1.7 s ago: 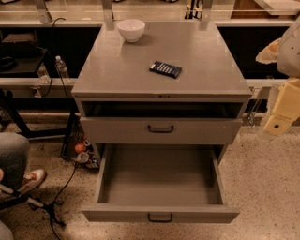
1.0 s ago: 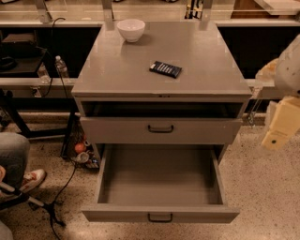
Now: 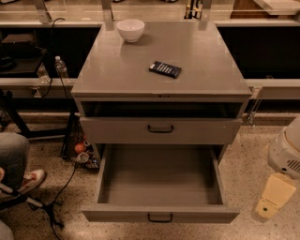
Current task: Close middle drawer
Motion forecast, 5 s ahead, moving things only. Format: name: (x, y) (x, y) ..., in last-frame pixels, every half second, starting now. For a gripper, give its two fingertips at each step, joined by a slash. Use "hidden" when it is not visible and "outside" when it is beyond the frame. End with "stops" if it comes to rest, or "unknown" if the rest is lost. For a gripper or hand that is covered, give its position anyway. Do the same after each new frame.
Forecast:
robot gripper with yellow fingers: (258, 220)/(253, 212) (256, 222)/(251, 215) (247, 229)/(242, 224) (233, 237)/(230, 236) (218, 238)/(215, 238) (211, 238)/(208, 238) (209, 238)/(206, 238) (209, 238)/(206, 238) (211, 236)/(209, 233) (212, 231)/(210, 226) (209, 232)/(208, 226)

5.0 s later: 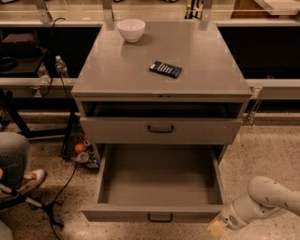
gray drawer with black handle: (160, 183) (160, 178) (160, 174) (160, 168) (160, 165) (160, 162) (160, 156) (159, 152) (159, 148) (159, 147) (159, 145)
robot gripper with yellow fingers: (209, 232)/(208, 226) (206, 226)/(204, 221) (202, 220)/(201, 216) (200, 213)/(198, 209) (197, 208)/(196, 204) (195, 203)/(193, 199) (191, 196)/(190, 192) (188, 188)/(187, 184) (185, 179)/(184, 175) (182, 173)/(182, 169) (183, 170)/(183, 166)

